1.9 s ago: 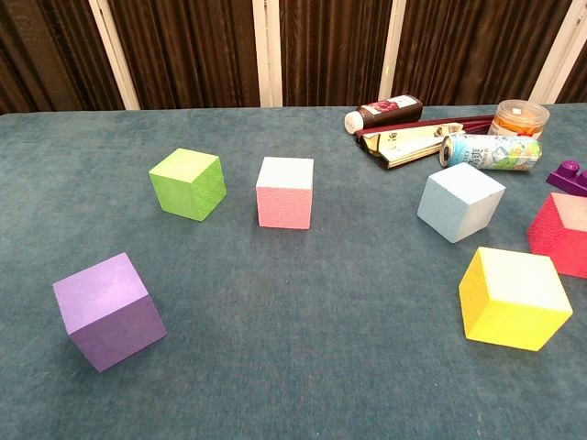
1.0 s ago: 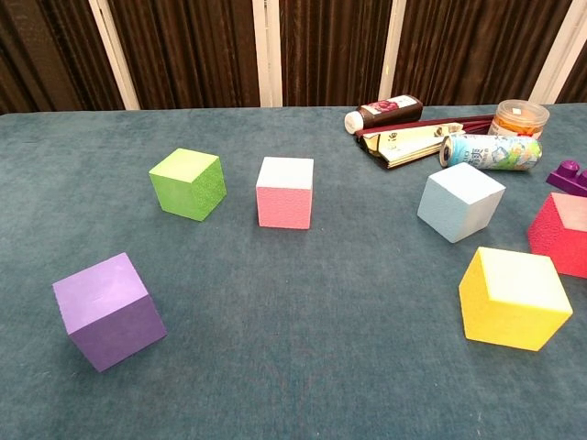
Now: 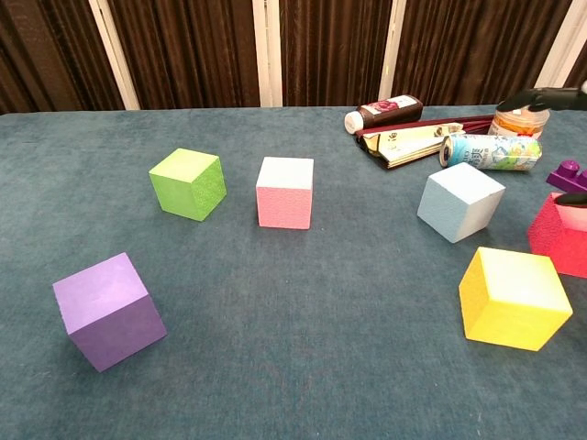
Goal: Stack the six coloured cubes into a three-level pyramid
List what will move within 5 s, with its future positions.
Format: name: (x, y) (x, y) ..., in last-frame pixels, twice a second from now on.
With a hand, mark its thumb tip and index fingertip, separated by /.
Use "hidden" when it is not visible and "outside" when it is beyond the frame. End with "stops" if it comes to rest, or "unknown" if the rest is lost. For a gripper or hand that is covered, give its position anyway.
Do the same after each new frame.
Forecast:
light blue cube: (460, 202) (460, 202) (460, 202) (460, 202) (460, 202) (457, 196) (449, 181) (419, 191) (378, 196) (364, 193) (347, 192)
right robot hand: (555, 200)/(497, 108) (519, 198)/(459, 124) (502, 205)/(442, 146) (490, 208)/(435, 164) (477, 207)/(431, 176) (471, 201)/(430, 170) (452, 180)/(426, 151) (409, 190)/(398, 158) (362, 197)/(360, 163) (349, 193)/(349, 160) (331, 192)/(332, 159)

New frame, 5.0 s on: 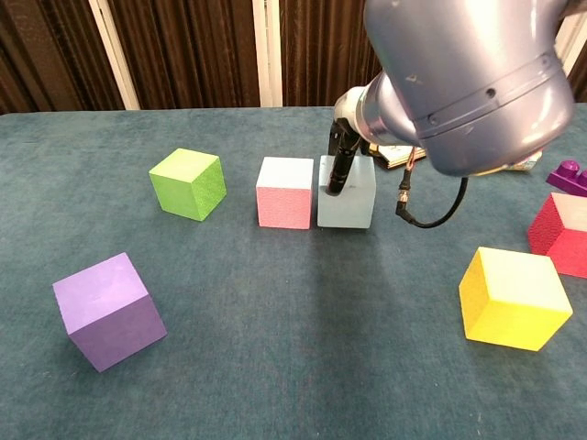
right robot hand: (331, 192)/(332, 159) (328, 192)/(330, 159) (328, 194)/(329, 162) (329, 197)/(329, 164) (328, 199)/(328, 162) (328, 198)/(327, 149) (331, 195)/(327, 141) (393, 202)/(379, 144) (411, 224)/(394, 171) (395, 232)/(380, 182) (387, 232)/(373, 183)

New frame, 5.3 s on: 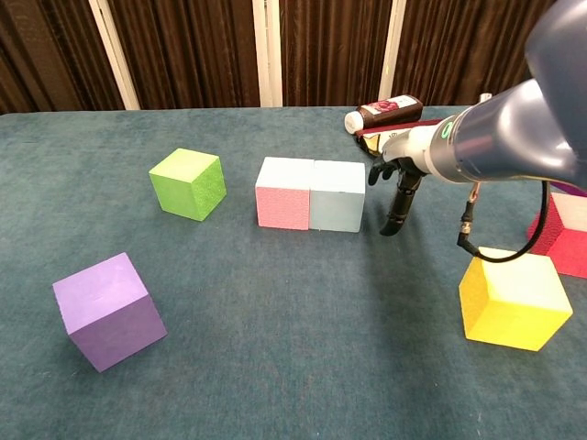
green cube: (188, 183) (188, 183) (188, 183) (188, 183) (188, 183) (188, 183) (188, 183) (188, 184) (182, 185) (176, 186) (175, 186)
right robot hand: (383, 232)/(371, 183) (422, 214)/(408, 164) (484, 157)/(475, 97) outside outside outside outside outside outside outside outside
left robot hand: outside outside outside outside (40, 150)/(91, 77) (118, 173)/(158, 110) (158, 182)/(194, 127) (175, 191)/(209, 144) (172, 191)/(202, 152) (161, 192)/(190, 154) (159, 189)/(187, 153)

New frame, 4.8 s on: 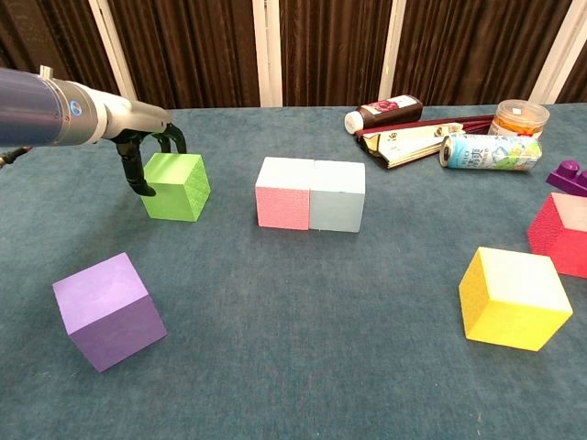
green cube: (174, 186) (175, 186) (175, 186) (175, 185) (182, 181) (199, 174) (212, 175) (221, 180) (227, 183) (230, 186) (232, 187)
left robot hand: (153, 193)/(182, 154) (162, 188)/(191, 153) (162, 190)/(191, 154) (164, 188)/(191, 154) (171, 182)/(197, 148) (189, 175)/(213, 141) (203, 176)/(225, 142) (215, 182)/(235, 147) (221, 185)/(241, 149) (225, 188)/(245, 152) (228, 189)/(247, 153)

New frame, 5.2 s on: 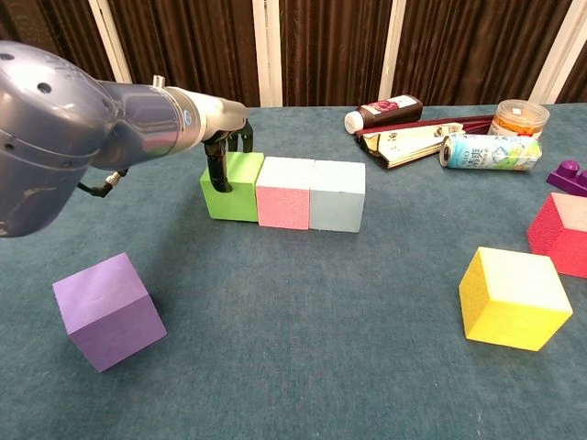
right robot hand: outside outside outside outside outside outside outside (572, 227)/(548, 156) (579, 233)/(553, 163) (585, 243)/(560, 176) (584, 241)/(556, 180)
left robot hand: (229, 189)/(248, 153) (230, 191)/(249, 154) (231, 194)/(252, 153) (233, 194)/(261, 139) (219, 128)/(252, 56) outside outside outside outside outside outside

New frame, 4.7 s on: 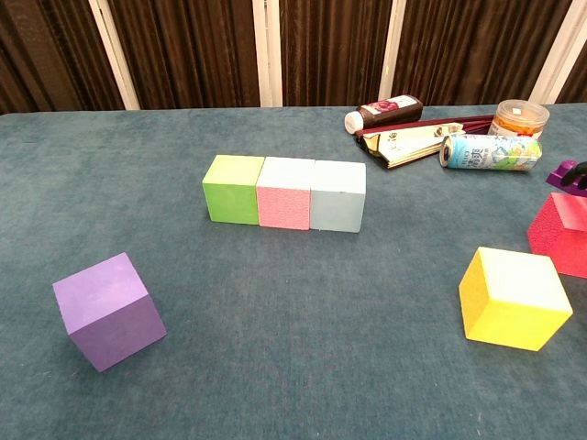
red cube: (569, 235) (569, 235) (569, 235) (569, 235) (569, 235) (569, 228) (537, 170) (456, 131) (359, 125) (329, 130) (333, 139)
right robot hand: (585, 247)/(562, 182) (581, 237)/(551, 178) (577, 240)/(551, 191) (581, 239)/(556, 195) (579, 238)/(559, 196) (577, 232)/(564, 188) (540, 174)/(523, 126) (456, 133)/(439, 86) (357, 126)/(341, 77) (325, 132)/(310, 82) (328, 141)/(314, 93)

